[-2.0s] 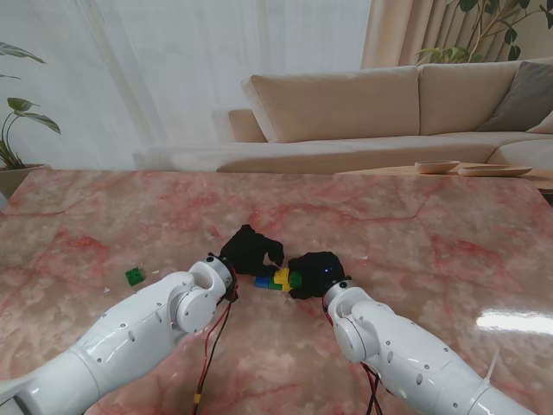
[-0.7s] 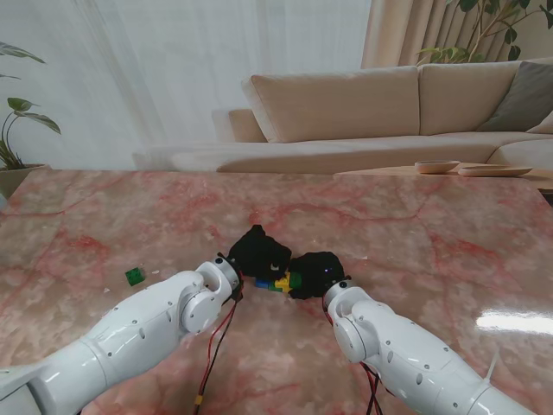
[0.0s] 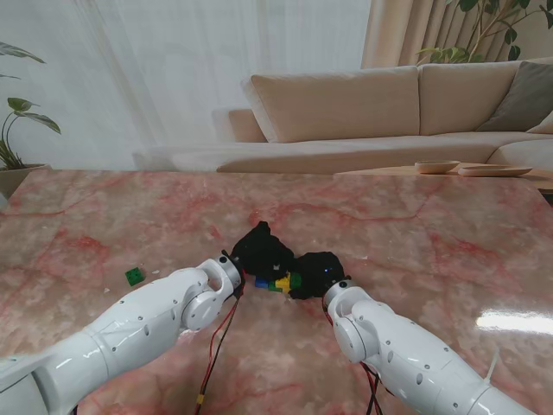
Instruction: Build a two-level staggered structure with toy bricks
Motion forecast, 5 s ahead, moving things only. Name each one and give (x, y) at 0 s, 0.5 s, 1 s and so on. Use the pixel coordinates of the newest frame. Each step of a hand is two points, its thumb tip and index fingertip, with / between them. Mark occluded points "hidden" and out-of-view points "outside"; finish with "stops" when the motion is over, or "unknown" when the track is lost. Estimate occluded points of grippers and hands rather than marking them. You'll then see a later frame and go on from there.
left hand: (283, 275)/(289, 270) (284, 274)/(289, 269) (285, 274)/(289, 267) (270, 267)/(273, 257) (221, 260)/(223, 247) (160, 276)/(175, 263) (123, 289)/(160, 276) (113, 290)/(155, 276) (115, 290)/(152, 271) (119, 288)/(146, 269) (125, 283)/(139, 268)

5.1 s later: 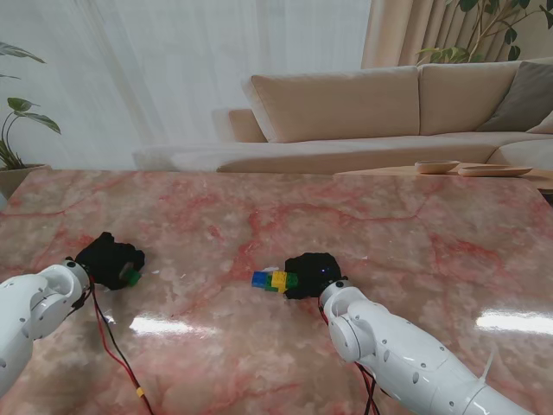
green toy brick: (130, 276) (137, 277) (177, 268) (226, 261) (251, 264) (261, 271) (265, 275) stops
left hand: (126, 282)/(138, 268) (133, 284)/(142, 269) (174, 278)/(180, 261) (223, 270)/(229, 254) (247, 272)/(253, 256) (256, 279)/(263, 262) (260, 282)/(268, 265) (261, 283)/(270, 266) stops

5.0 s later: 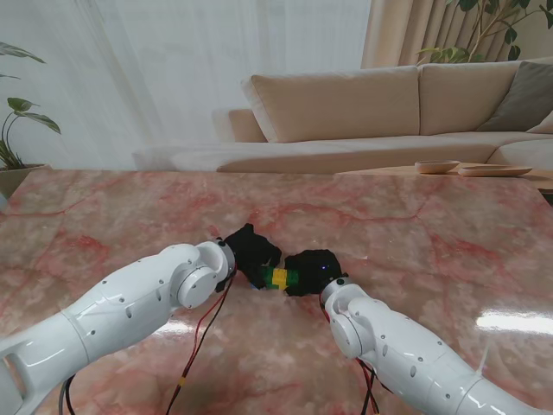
left hand: (262, 286)/(274, 265) (265, 269)/(269, 258) (265, 269)/(267, 261) (265, 273)/(269, 265) (265, 275)/(269, 267) (265, 277)/(269, 269) (266, 279)/(270, 270) (263, 284)/(268, 266) (255, 284)/(259, 260) (249, 279)/(249, 260) (243, 281)/(241, 257)
right hand: (286, 292)/(286, 263) (286, 292)/(285, 263) (286, 291)/(285, 263) (286, 291)/(285, 263) (286, 291)/(285, 263) (286, 291)/(286, 262) (286, 290)/(286, 262) (286, 290)/(286, 262) (285, 290)/(285, 262) (285, 291)/(284, 263) (286, 305)/(285, 266)

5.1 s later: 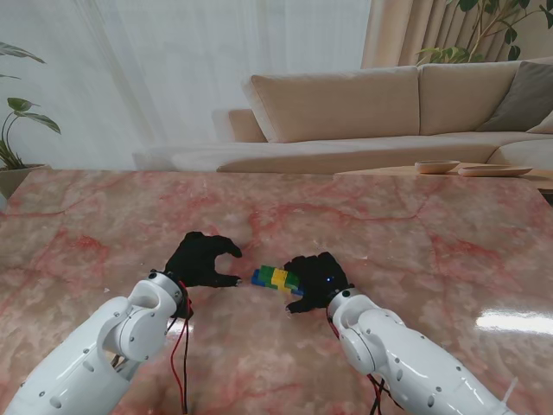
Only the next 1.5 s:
left hand: (241, 282)/(239, 256) (233, 284)/(229, 252) (227, 289)/(227, 255) (228, 290)/(229, 257)
right hand: (287, 309)/(285, 267) (297, 299)/(299, 254) (311, 295)/(309, 255) (316, 296)/(314, 257)

